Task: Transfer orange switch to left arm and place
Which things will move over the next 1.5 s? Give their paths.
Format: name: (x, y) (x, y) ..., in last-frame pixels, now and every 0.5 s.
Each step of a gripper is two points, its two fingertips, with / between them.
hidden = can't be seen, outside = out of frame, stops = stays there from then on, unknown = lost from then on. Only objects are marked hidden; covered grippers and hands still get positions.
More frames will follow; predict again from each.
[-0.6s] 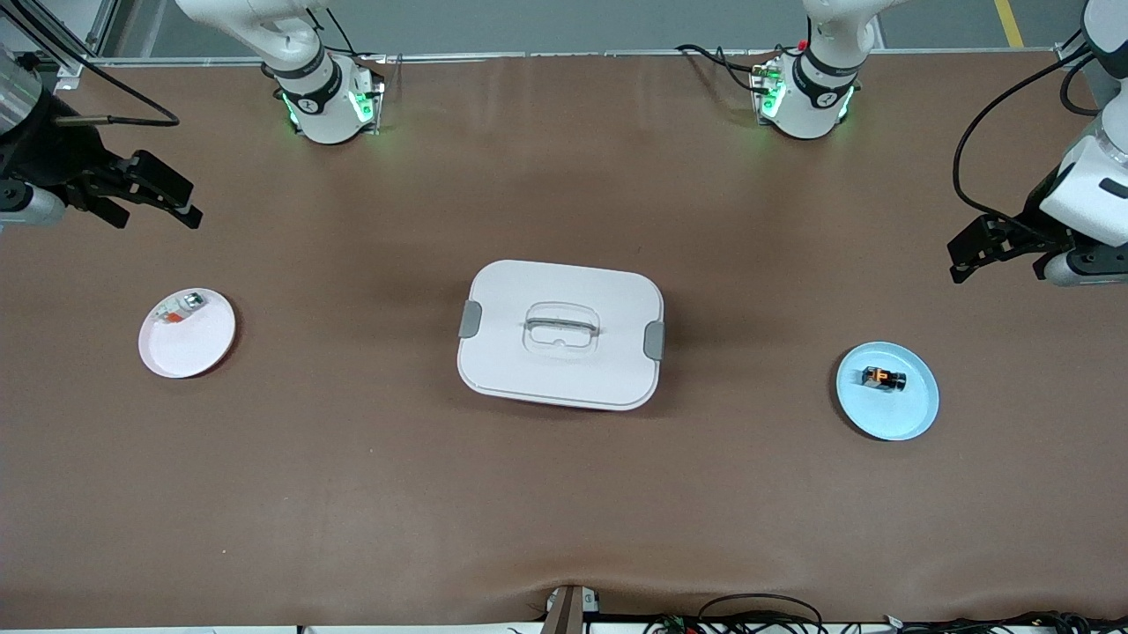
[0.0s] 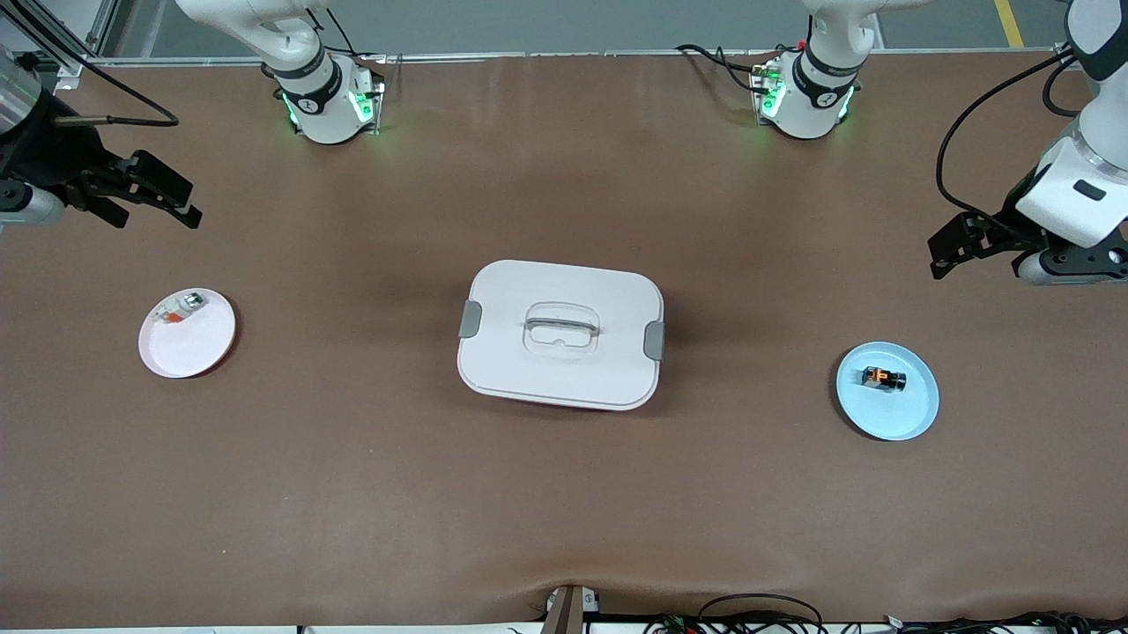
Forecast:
robot's left gripper: (937, 273)/(1011, 271) (928, 269)/(1001, 265) (935, 267)/(1006, 262) (918, 266)/(987, 262)

